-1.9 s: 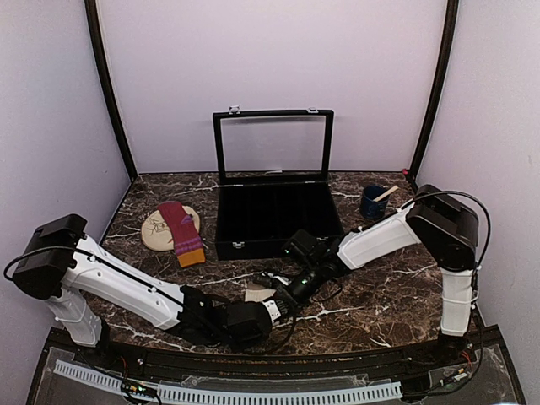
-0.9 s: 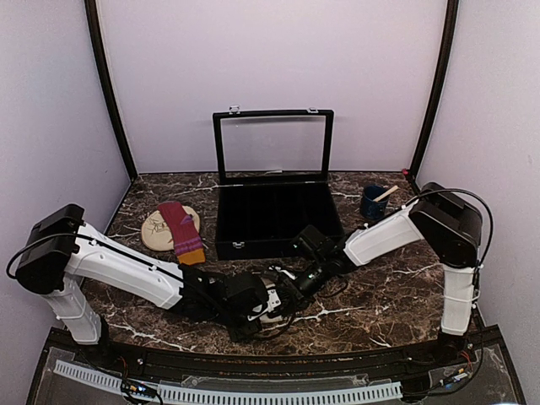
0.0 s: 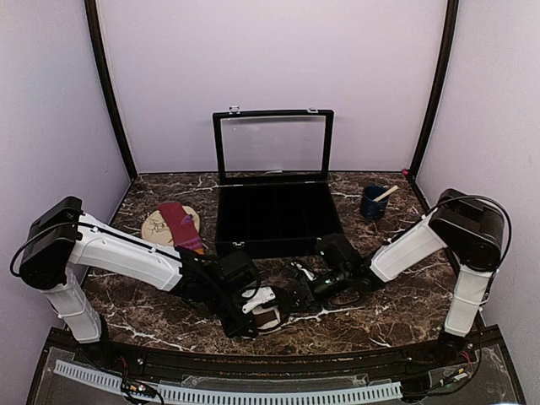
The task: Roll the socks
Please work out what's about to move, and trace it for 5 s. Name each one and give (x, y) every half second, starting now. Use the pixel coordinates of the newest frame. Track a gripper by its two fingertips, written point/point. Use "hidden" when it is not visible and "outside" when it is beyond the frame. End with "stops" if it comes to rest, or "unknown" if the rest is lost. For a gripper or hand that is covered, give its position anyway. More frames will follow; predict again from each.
robot's left gripper: (255, 333)/(255, 335) (254, 331)/(255, 332) (261, 333)/(262, 333) (261, 332)/(262, 332) (261, 332)/(261, 332) (258, 331)/(259, 331) (256, 328)/(259, 328) (245, 312)/(252, 313) (233, 294)/(242, 298) (236, 289)/(247, 299) (241, 297)/(251, 313)
robot's right gripper: (280, 309)/(284, 310) (289, 299)/(295, 298) (297, 308)/(302, 302) (288, 330)/(291, 316) (281, 338)/(280, 321) (276, 334)/(275, 319) (274, 327)/(274, 326) stops

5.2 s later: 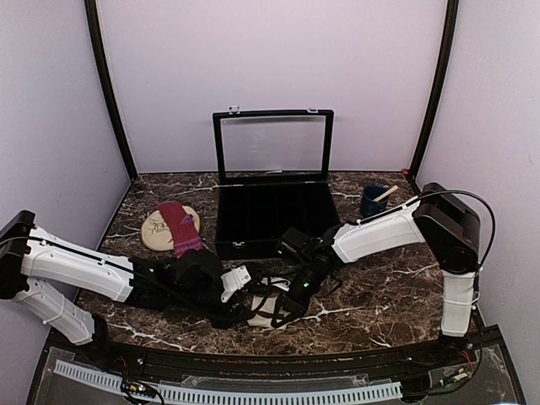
cream and brown sock: (265, 309) (268, 311) (270, 310) (273, 310) (274, 309) (277, 307) (279, 306) (279, 305) (278, 306) (278, 309) (278, 311)
robot's left gripper: (245, 298)/(254, 316) (253, 315)/(258, 336) (263, 316)/(266, 331) (266, 324)/(266, 328) (265, 323)/(266, 326) (266, 320)/(267, 322) (269, 321)/(269, 323) (268, 320)/(269, 322) (267, 321)/(267, 322) (266, 325)/(267, 325) (266, 326)/(266, 327)
robot's right gripper: (274, 325)/(274, 325) (277, 326)/(278, 325) (281, 327)/(281, 326) (283, 326)/(284, 325) (284, 324)/(285, 322) (291, 312)/(293, 310) (295, 299)/(297, 298) (308, 290)/(312, 287) (305, 301)/(308, 294) (296, 322)/(298, 311) (287, 333)/(288, 316)

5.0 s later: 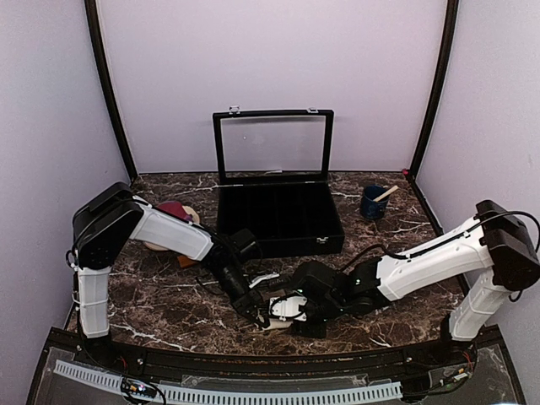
robot's left gripper: (266, 326)/(266, 327) (265, 327)/(266, 327) (264, 325)/(264, 326) (258, 319)/(262, 321) (246, 309)/(252, 313) (242, 304)/(249, 311) (245, 308)/(252, 319) (256, 312)/(261, 326) (266, 317)/(269, 332) (267, 322)/(268, 337) (270, 327)/(270, 331)
robot's right gripper: (287, 333)/(288, 316) (286, 329)/(286, 319) (285, 324)/(285, 321) (283, 324)/(283, 322) (282, 324)/(282, 322) (281, 323)/(281, 322) (282, 324)/(282, 323) (286, 331)/(286, 330) stops

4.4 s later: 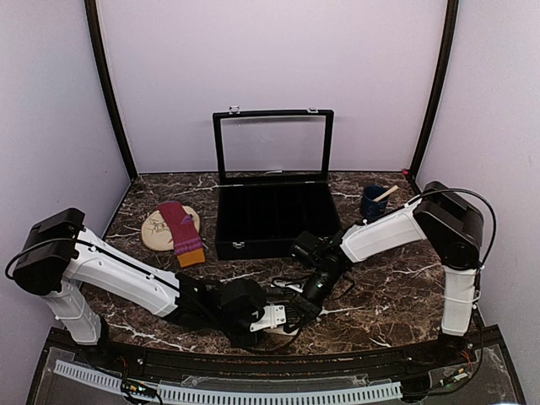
robot's left gripper: (267, 322)/(268, 337) (270, 327)/(270, 331) (270, 325)/(270, 328) (271, 325)/(271, 328) (270, 324)/(270, 326) (269, 323)/(269, 325) (267, 325)/(267, 327) (267, 326)/(267, 327) (265, 326)/(266, 328) (262, 322)/(264, 326) (252, 314)/(256, 320)
robot's right gripper: (287, 330)/(288, 330) (289, 330)/(289, 330) (293, 324)/(295, 322) (304, 316)/(307, 313) (312, 301)/(316, 296) (304, 308)/(309, 298) (293, 321)/(296, 307) (288, 330)/(290, 316) (287, 329)/(287, 323) (285, 329)/(285, 327) (282, 324)/(282, 322)

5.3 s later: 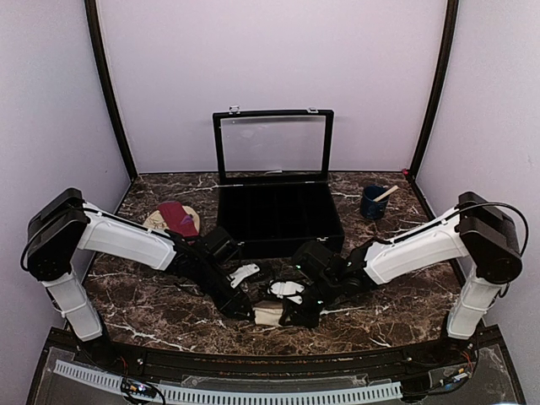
robot's left gripper: (246, 310)/(252, 317) (232, 300)/(240, 308) (231, 291)/(239, 302) (239, 305)/(246, 319) (253, 304)/(258, 321) (262, 313)/(264, 331) (264, 319)/(265, 331) (266, 323)/(266, 327) (265, 322)/(266, 325) (264, 324)/(265, 326) (262, 327)/(263, 329)
robot's right gripper: (281, 323)/(282, 322) (282, 322)/(282, 321) (279, 321)/(280, 320) (281, 321)/(281, 321) (283, 325)/(284, 325) (284, 325)/(285, 325) (283, 324)/(284, 323) (283, 322)/(286, 321) (285, 319)/(288, 319) (290, 311)/(295, 311) (297, 294)/(302, 290)

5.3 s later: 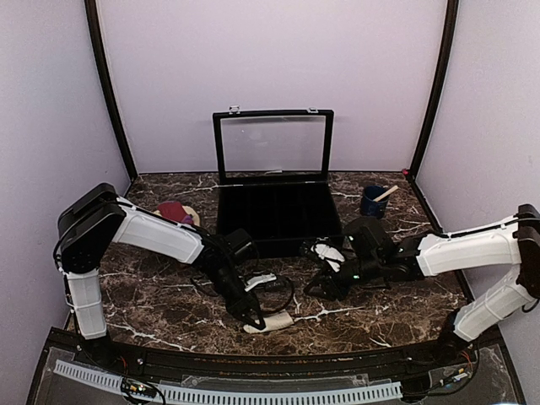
cream and brown sock: (268, 322) (268, 322) hidden hidden hidden hidden hidden (246, 321) (242, 317) stops
robot's left gripper: (261, 327)/(262, 328) (260, 327)/(260, 328) (256, 328)/(256, 328) (251, 327)/(252, 327) (249, 326)/(250, 325) (249, 326)/(250, 326) (249, 326)/(249, 326) (247, 325)/(248, 325) (241, 317)/(243, 316) (228, 309)/(233, 310) (217, 276)/(224, 278)
robot's right gripper: (305, 292)/(310, 284) (296, 314)/(300, 300) (279, 339)/(280, 322) (269, 342)/(268, 325) (264, 340)/(262, 321) (261, 332)/(260, 312) (259, 330)/(257, 313) (256, 329)/(256, 320) (254, 325)/(254, 320) (250, 323)/(252, 318) (249, 321)/(252, 317)

